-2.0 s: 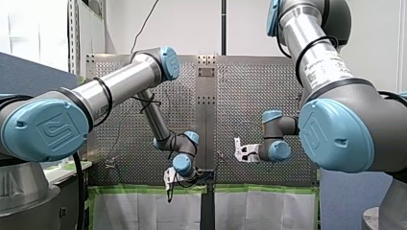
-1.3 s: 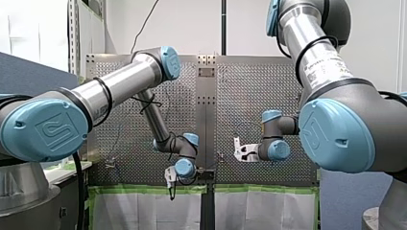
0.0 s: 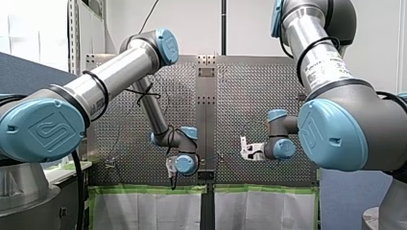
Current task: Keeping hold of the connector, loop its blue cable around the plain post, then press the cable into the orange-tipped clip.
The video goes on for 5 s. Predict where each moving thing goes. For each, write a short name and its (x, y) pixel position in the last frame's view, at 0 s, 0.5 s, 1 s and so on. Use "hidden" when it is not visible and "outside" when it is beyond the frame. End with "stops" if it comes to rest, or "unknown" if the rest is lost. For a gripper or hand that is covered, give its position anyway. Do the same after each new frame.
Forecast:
robot's left gripper: (196, 160) (199, 154) (200, 152) (202, 153) (206, 157) (207, 155) (206, 155) (205, 160) stops
robot's right gripper: (252, 153) (258, 152) (263, 152) (264, 151) (264, 152) (265, 157) (265, 163) (265, 161) stops

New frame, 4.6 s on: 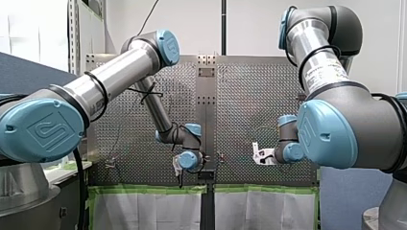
robot's left gripper: (203, 158) (203, 160) (204, 158) (203, 158) (204, 160) (207, 162) (207, 163) (206, 166) (206, 162) stops

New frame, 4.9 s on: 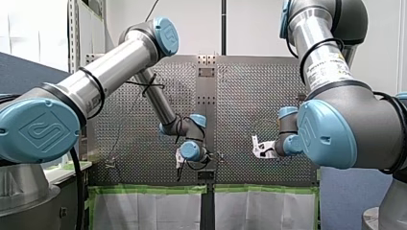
robot's left gripper: (208, 158) (207, 158) (208, 162) (206, 156) (205, 149) (202, 149) (199, 149) (199, 149) (201, 150) (204, 158) (210, 159)
robot's right gripper: (265, 152) (265, 151) (268, 150) (271, 148) (273, 144) (274, 146) (275, 147) (274, 151) (274, 154) stops

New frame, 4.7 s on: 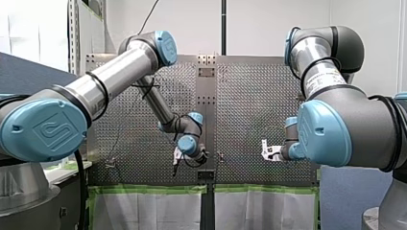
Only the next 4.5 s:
robot's left gripper: (205, 159) (214, 161) (218, 161) (218, 160) (217, 158) (214, 145) (207, 133) stops

